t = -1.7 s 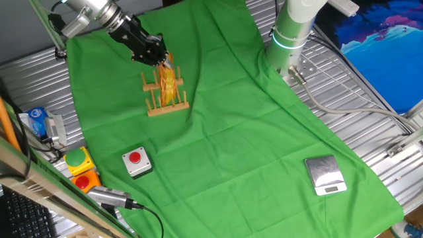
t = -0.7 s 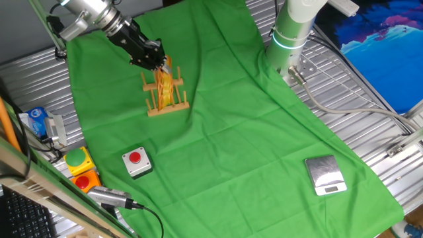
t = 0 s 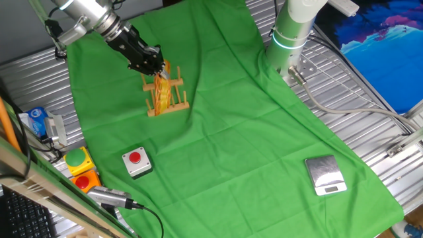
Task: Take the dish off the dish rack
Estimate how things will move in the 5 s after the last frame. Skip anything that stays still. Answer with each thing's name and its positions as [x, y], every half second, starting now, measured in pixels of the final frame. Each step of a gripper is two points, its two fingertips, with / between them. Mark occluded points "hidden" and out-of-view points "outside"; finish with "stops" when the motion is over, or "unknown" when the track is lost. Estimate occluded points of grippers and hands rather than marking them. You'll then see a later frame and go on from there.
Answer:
yellow oval wicker dish: [163, 88] [162, 90] [161, 92] [161, 93] [161, 92] [163, 95] [167, 100] [171, 106] [175, 112] stops
gripper: [167, 78]/[166, 78] [167, 80]/[166, 80] [166, 84]/[165, 85] [165, 86]/[164, 86] [166, 86]/[165, 86] [165, 86]/[164, 86] [166, 86]/[164, 86] [177, 98]/[175, 98] [184, 111]/[183, 111] stops

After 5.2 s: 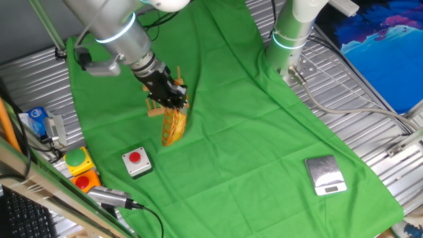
yellow oval wicker dish: [175, 116] [185, 127] [190, 138] [192, 145] [194, 147] [193, 149] [192, 148] [192, 147] [193, 147] [193, 150] [194, 152]
gripper: [184, 112]/[182, 112] [196, 126]/[195, 125] [202, 142]/[200, 141] [203, 148]/[202, 147] [203, 152]/[202, 151] stops

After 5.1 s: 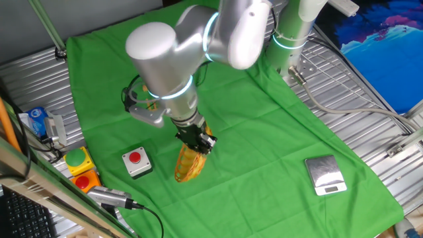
yellow oval wicker dish: [194, 152] [192, 161] [189, 163] [187, 165] [189, 168] [189, 169] [191, 169] [191, 170] [191, 173] stops
gripper: [204, 155]/[203, 154] [203, 164]/[202, 163] [199, 167]/[198, 166] [199, 167]/[198, 167] [200, 173]/[198, 172] [201, 174]/[199, 174] [202, 174]/[201, 173] [203, 174]/[201, 173] [204, 174]/[200, 173] [206, 175]/[198, 171] [208, 175]/[197, 170]

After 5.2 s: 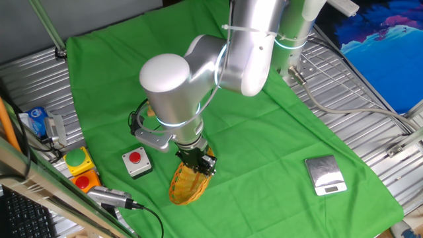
yellow oval wicker dish: [192, 175] [192, 175] [203, 178] stops
gripper: [208, 175]/[197, 170] [206, 173]/[201, 171] [208, 174]/[199, 170] [209, 170]/[192, 164] [201, 160]/[185, 155] [197, 150]/[182, 146] [193, 142]/[185, 140] [189, 141]/[189, 141] [189, 141]/[189, 141] [188, 140]/[188, 140] [176, 123]/[176, 123]

